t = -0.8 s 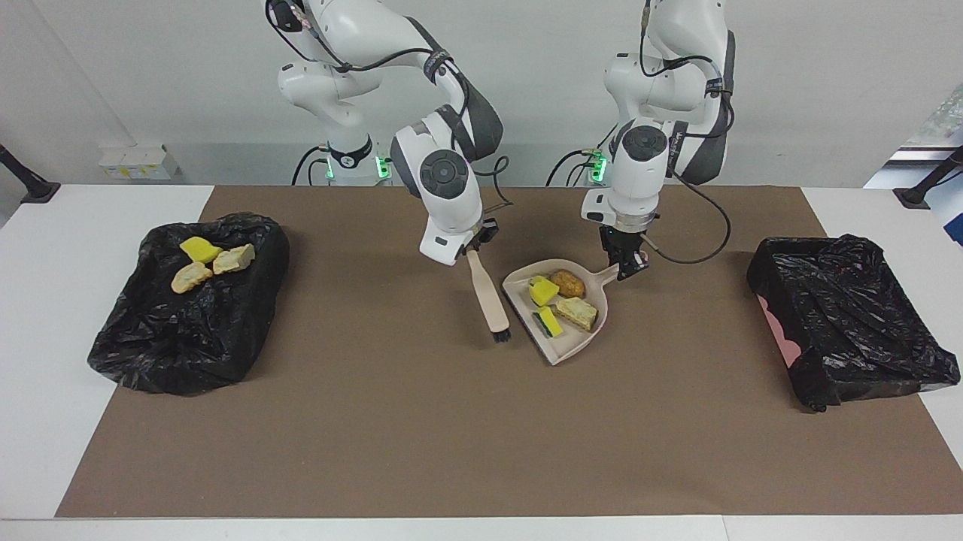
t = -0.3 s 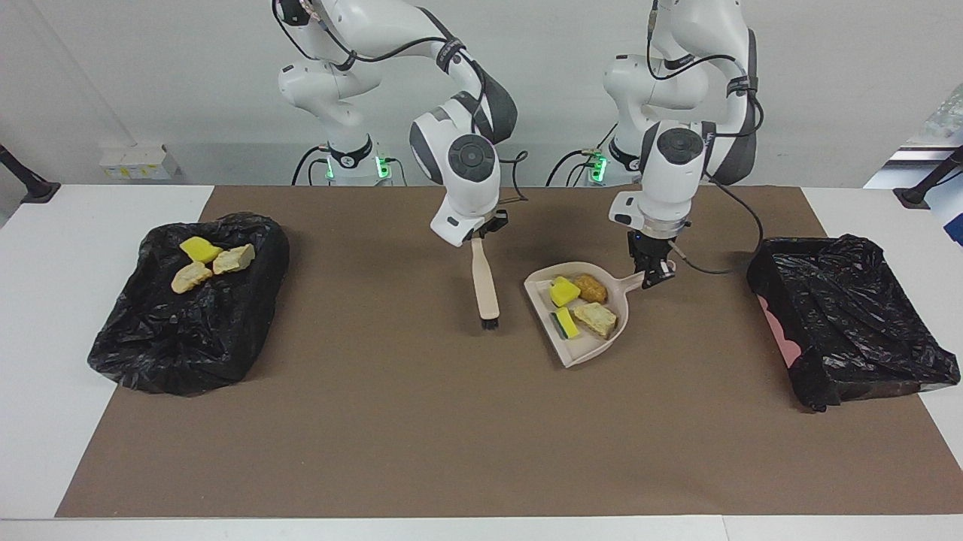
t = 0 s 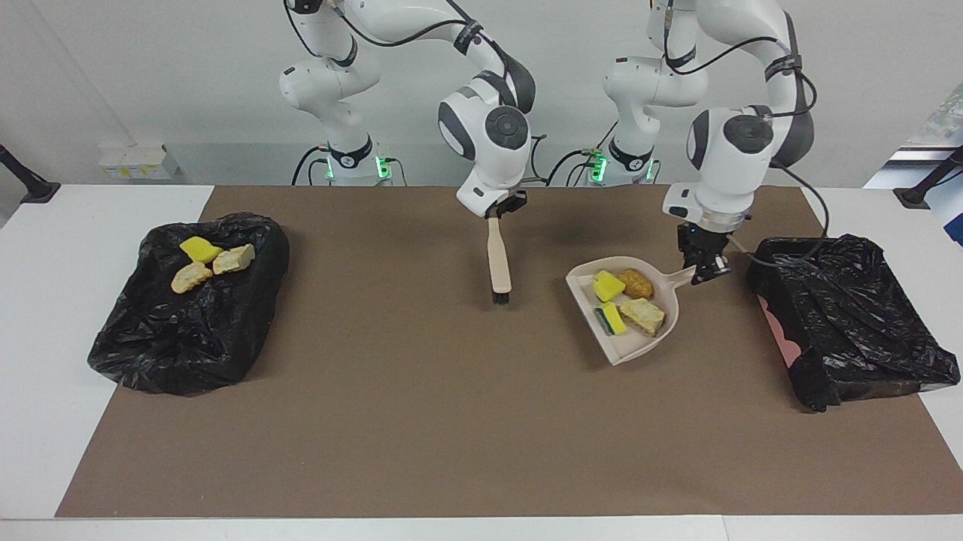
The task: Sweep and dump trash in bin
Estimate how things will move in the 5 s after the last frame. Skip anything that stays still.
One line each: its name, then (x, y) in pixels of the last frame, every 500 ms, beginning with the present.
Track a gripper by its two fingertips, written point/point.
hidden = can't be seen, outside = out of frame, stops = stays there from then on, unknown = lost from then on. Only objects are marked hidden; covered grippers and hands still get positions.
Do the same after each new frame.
beige hand brush: (498, 255) (522, 232) stops
beige dustpan: (626, 307) (771, 297) (857, 288) (924, 279) (941, 272) (927, 275) (859, 297) (780, 319) (692, 342) (621, 366) (582, 388)
yellow sponge piece: (608, 286) (739, 278) (829, 270) (891, 271) (886, 288) (883, 299) stops
yellow and green sponge piece: (611, 319) (759, 309) (859, 302) (926, 302) (906, 322) (894, 335) stops
brown nugget: (635, 283) (768, 271) (862, 261) (914, 256) (863, 266) (831, 272) hidden hidden (801, 261) stops
pale bread piece: (643, 314) (791, 303) (887, 290) (938, 289) (862, 305) (814, 316) hidden hidden (808, 314) stops
robot's left gripper: (692, 272)/(700, 282) (830, 250)/(844, 259) (956, 225)/outside outside outside outside (927, 214)/(947, 222) (804, 243)/(822, 249) (693, 258)/(710, 262) (609, 278)/(625, 279) (556, 319)/(571, 319)
robot's right gripper: (488, 216)/(499, 216) (513, 199)/(522, 199) (511, 208)/(525, 208) (499, 209)/(536, 209) (442, 244)/(484, 242) (370, 272)/(416, 266) (315, 272)/(364, 269) (282, 259)/(332, 259) (232, 240)/(286, 239) (207, 208)/(262, 207) (211, 207)/(265, 205)

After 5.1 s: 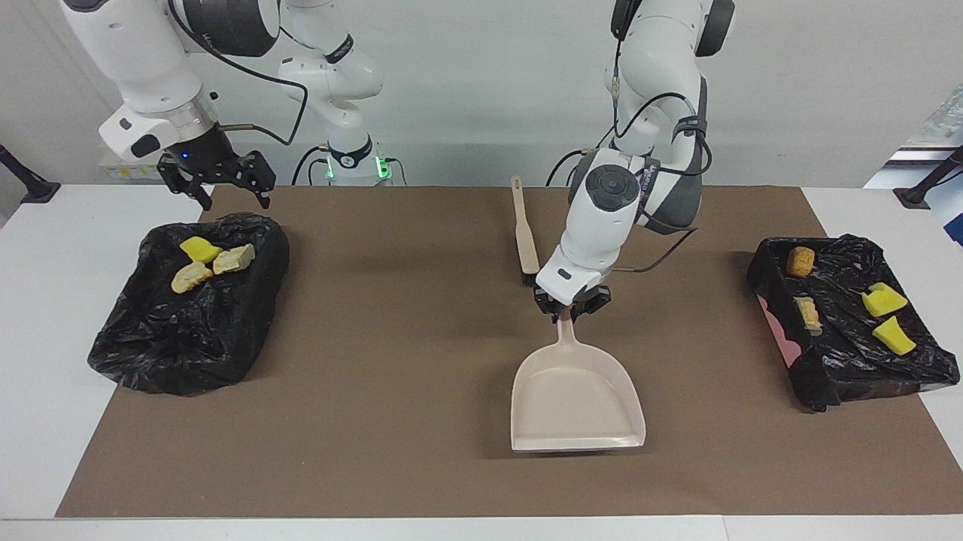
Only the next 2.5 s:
beige dustpan: (576, 392) (564, 388) stops
robot's left gripper: (556, 320)/(570, 320) (545, 322)/(559, 323) (537, 322)/(577, 322) (619, 298)/(669, 299) (744, 228)/(801, 232) (791, 182)/(850, 188)

